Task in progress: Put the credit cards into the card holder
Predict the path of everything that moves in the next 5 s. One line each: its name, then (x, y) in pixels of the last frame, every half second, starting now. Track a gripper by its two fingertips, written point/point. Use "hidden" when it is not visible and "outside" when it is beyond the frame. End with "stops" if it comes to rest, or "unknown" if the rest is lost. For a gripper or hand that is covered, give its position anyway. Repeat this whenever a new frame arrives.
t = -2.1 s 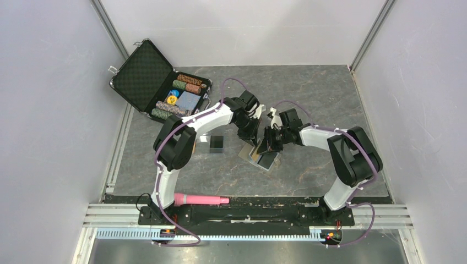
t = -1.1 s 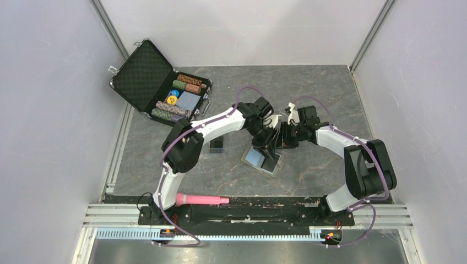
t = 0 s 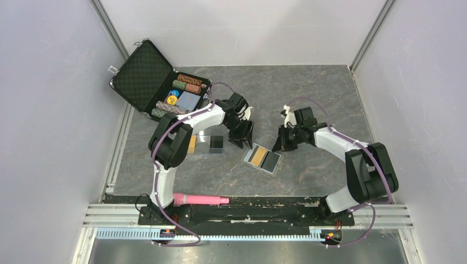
robot's left gripper: (243, 147)/(252, 148) (247, 149)/(254, 150) (249, 150)/(255, 151) (249, 149)/(257, 151) (248, 148)/(258, 151) (251, 149)/(260, 152) (253, 152)/(260, 154) (258, 150)/(258, 150) (257, 154)/(262, 156) (266, 157)/(273, 158) (244, 131)/(250, 129)
robot's right gripper: (272, 151)/(273, 151) (266, 160)/(266, 160) (261, 159)/(261, 159) (261, 159)/(261, 159) (261, 159)/(261, 159) (261, 159)/(261, 159) (261, 159)/(261, 159) (263, 155)/(263, 155) (274, 142)/(274, 142) (276, 142)/(276, 142) (259, 138)/(259, 138)

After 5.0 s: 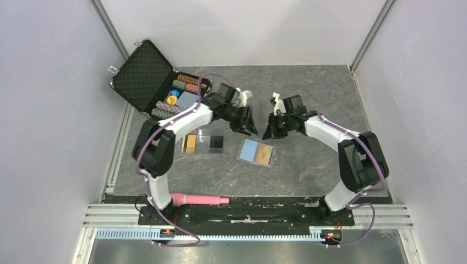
robot's left gripper: (251, 134)/(257, 133) (207, 134)/(215, 132) (207, 146)/(213, 145) (212, 145)/(212, 145) (213, 143)/(213, 143) (214, 142)/(218, 142) (213, 145)/(215, 146) (222, 145)/(222, 145) (209, 141)/(216, 140) (214, 145)/(214, 145) (214, 145)/(216, 145)
robot's right gripper: (263, 138)/(263, 138) (234, 140)/(237, 140) (223, 148)/(226, 148) stops

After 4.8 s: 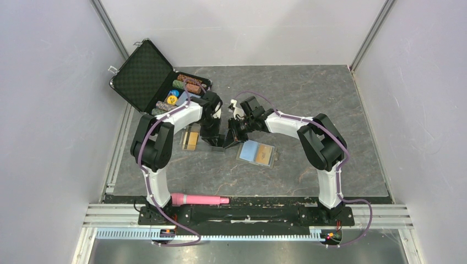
black credit card: (218, 140) (219, 141) (221, 141) (222, 141) (224, 141) (225, 141) (225, 141) (225, 141) (225, 141) (226, 144) (226, 145)
clear tray with card stacks: (203, 141) (206, 140) (209, 139) (212, 138) (214, 137) (216, 136) stops
robot's left gripper: (214, 145)/(217, 145) (214, 146)/(217, 146) (219, 144)/(219, 144) (222, 142)/(223, 142) (223, 141)/(224, 141) (226, 141)/(227, 141) (227, 141)/(228, 141) (228, 143)/(230, 143) (226, 143)/(230, 143) (224, 143)/(227, 143) (228, 146)/(230, 146)
robot's right gripper: (224, 147)/(225, 147) (224, 148)/(225, 148) (225, 150)/(226, 150) (226, 150)/(226, 150) (226, 151)/(227, 151) (226, 152)/(227, 152) (226, 152)/(227, 152) (229, 148)/(230, 149) (235, 137)/(236, 137) stops

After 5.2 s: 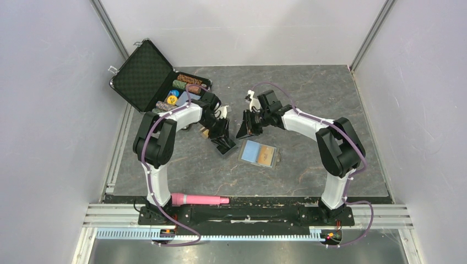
black credit card: (226, 145) (224, 147) (223, 148) (224, 144) (223, 144) (223, 136) (223, 127) (232, 124) (242, 125) (252, 127) (265, 141)
robot's left gripper: (227, 147)/(230, 146) (218, 143)/(224, 143) (221, 145)/(221, 145) (221, 142)/(221, 142) (225, 142)/(226, 142) (226, 148)/(226, 148) (221, 134)/(221, 134) (240, 122)/(240, 122) (239, 119)/(245, 119) (234, 120)/(242, 120) (239, 149)/(249, 149)
robot's right gripper: (237, 137)/(239, 137) (239, 145)/(241, 145) (230, 149)/(232, 149) (229, 144)/(231, 145) (230, 143)/(232, 144) (230, 143)/(232, 144) (232, 130)/(240, 131) (242, 122)/(246, 123) (244, 119)/(244, 119) (253, 128)/(253, 128) (267, 142)/(267, 142)

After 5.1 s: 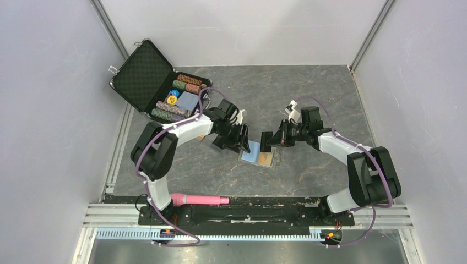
black credit card: (266, 142) (271, 145) (274, 149) (273, 154) (271, 155) (270, 154) (266, 153) (264, 152) (258, 154) stops
robot's left gripper: (239, 151)/(249, 151) (242, 153)/(252, 154) (251, 156)/(257, 156) (245, 158)/(247, 159) (246, 160)/(246, 160) stops
robot's right gripper: (267, 143)/(267, 143) (271, 147)/(271, 147) (276, 149)/(276, 149) (274, 156)/(274, 156) (272, 156)/(272, 156) (271, 154)/(271, 154) (267, 154)/(267, 154) (265, 154)/(265, 154) (258, 155)/(259, 156) stops

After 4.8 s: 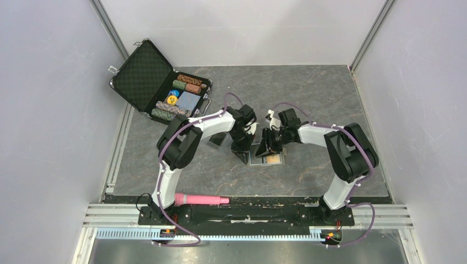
clear-sleeved card holder: (266, 155) (266, 155) (267, 155) (269, 155) (271, 154) (268, 153) (255, 151) (255, 157) (256, 160) (257, 164) (258, 167)
gold credit card: (273, 155) (272, 155) (274, 154) (277, 154) (279, 155) (275, 155) (259, 154) (257, 159) (257, 163) (259, 167) (260, 169)
black credit card: (256, 155) (256, 155) (258, 156) (261, 154) (264, 152) (262, 150) (250, 147) (250, 151) (251, 153) (253, 157) (255, 160)
robot's left gripper: (247, 163)/(247, 163) (239, 154)/(248, 157) (242, 151)/(254, 153) (246, 152)/(258, 152) (260, 150)/(264, 149) (260, 146)/(260, 146) (249, 143)/(249, 143) (252, 147)/(252, 147) (257, 145)/(259, 146) (260, 154)/(260, 154) (259, 154)/(261, 156)
robot's right gripper: (256, 155)/(260, 156) (254, 155)/(261, 157) (257, 155)/(266, 156) (270, 157)/(272, 157) (270, 159)/(271, 159) (269, 152)/(271, 152) (270, 148)/(275, 148) (266, 158)/(273, 160) (262, 164)/(266, 166) (266, 159)/(269, 161) (271, 152)/(274, 155)

